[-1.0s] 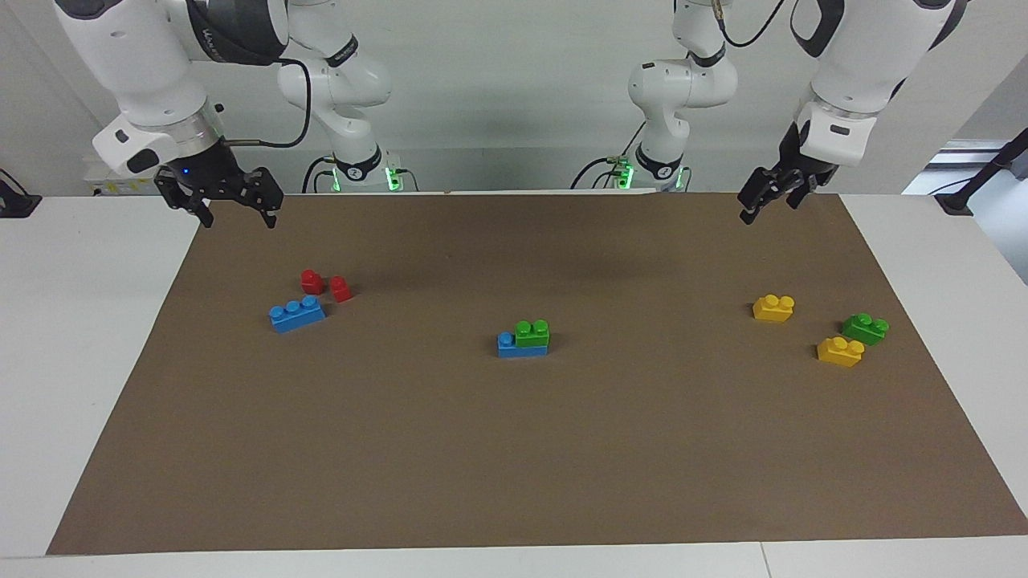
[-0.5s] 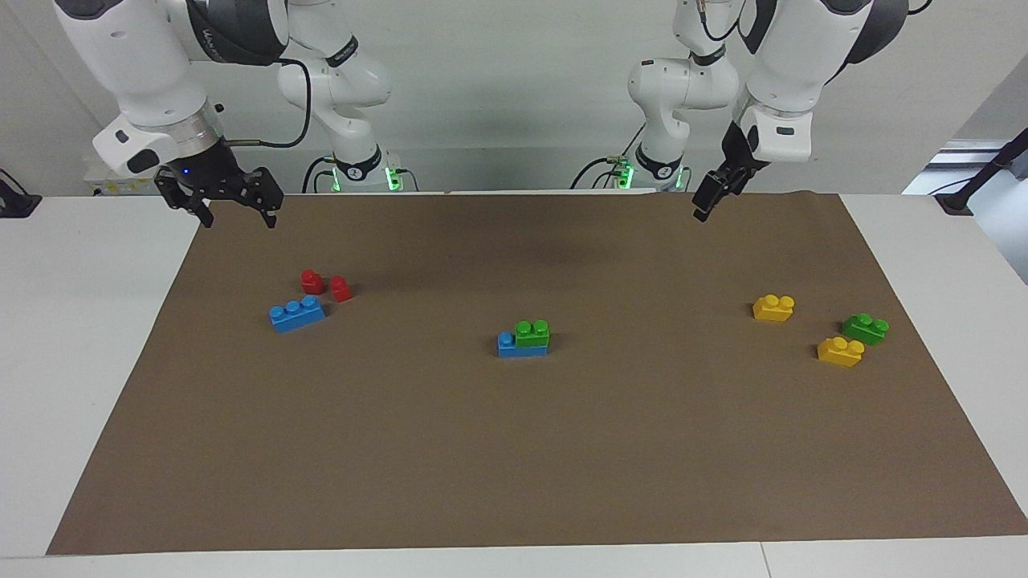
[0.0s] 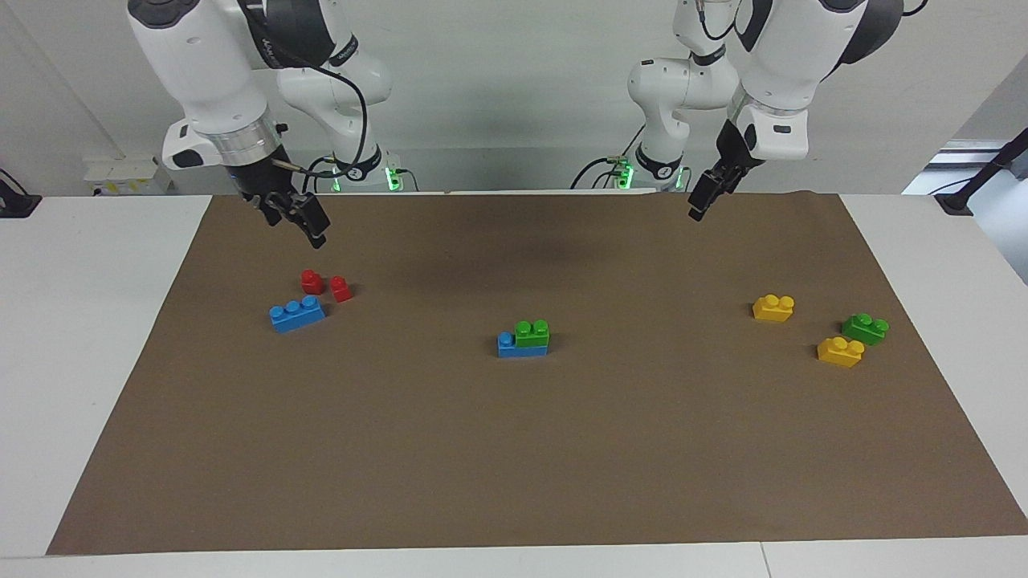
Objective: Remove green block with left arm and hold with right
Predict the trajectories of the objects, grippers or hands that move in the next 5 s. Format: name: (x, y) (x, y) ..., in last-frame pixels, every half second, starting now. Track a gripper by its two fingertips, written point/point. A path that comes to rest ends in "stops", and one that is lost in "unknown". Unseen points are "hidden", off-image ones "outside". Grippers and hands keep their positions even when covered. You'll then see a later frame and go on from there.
robot's left gripper: (697, 216)/(726, 191) (687, 220)/(710, 191) (618, 233)/(627, 202) (583, 243)/(584, 209) (569, 278)/(560, 242) (558, 312)/(546, 274) (553, 337)/(539, 299) (553, 343)/(537, 305) (542, 342)/(527, 306) stops
robot's right gripper: (278, 223)/(318, 244) (349, 223)/(359, 260) (403, 249)/(403, 290) (449, 275)/(450, 315) (473, 302)/(473, 341) (491, 311)/(492, 348) (497, 317)/(499, 352) (499, 321)/(501, 356) (502, 330)/(503, 352) stops

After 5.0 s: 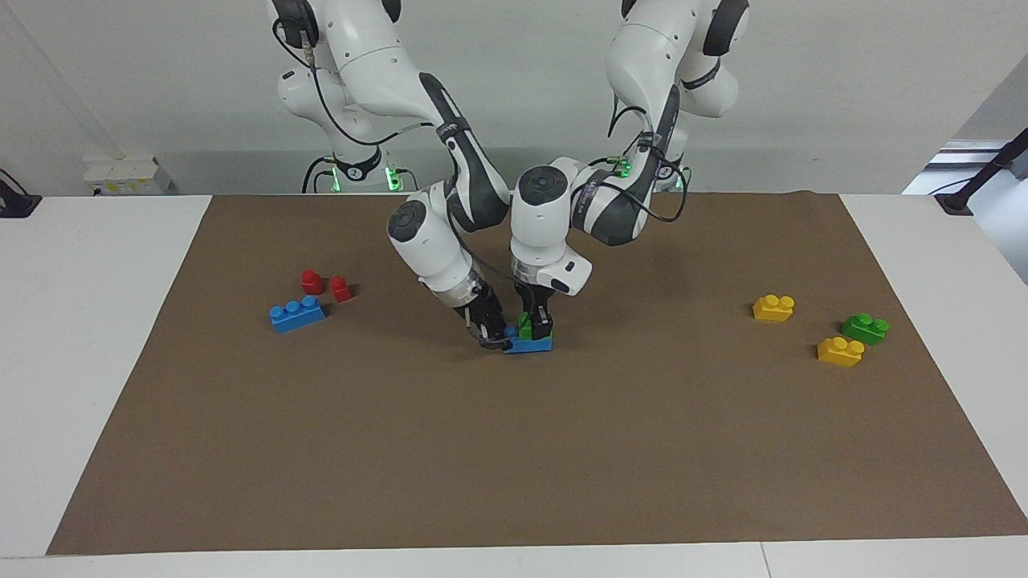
green block: (535, 326) (535, 325) (543, 310) (569, 306) (649, 319) (741, 332) (777, 352) (783, 371) (784, 379) stops
long blue block: (527, 339) (527, 339) (524, 339) (502, 346) (407, 350) (340, 352) stops
robot's left gripper: (537, 339)/(528, 314) (533, 335)/(528, 322) (542, 317)/(537, 304) (578, 315)/(573, 301) (652, 336)/(650, 321) (745, 341)/(746, 327) (778, 359)/(779, 345) (781, 380)/(782, 367) (780, 390)/(783, 368) (790, 395)/(800, 364) (797, 339)/(832, 322)
robot's right gripper: (507, 335)/(508, 348) (507, 335)/(508, 347) (506, 336)/(507, 348) (474, 346)/(475, 359) (352, 355)/(354, 369) (317, 352)/(318, 365) (309, 335)/(312, 363) (246, 260)/(278, 283) (216, 186)/(272, 190) (218, 204)/(277, 207) (216, 204)/(274, 207)

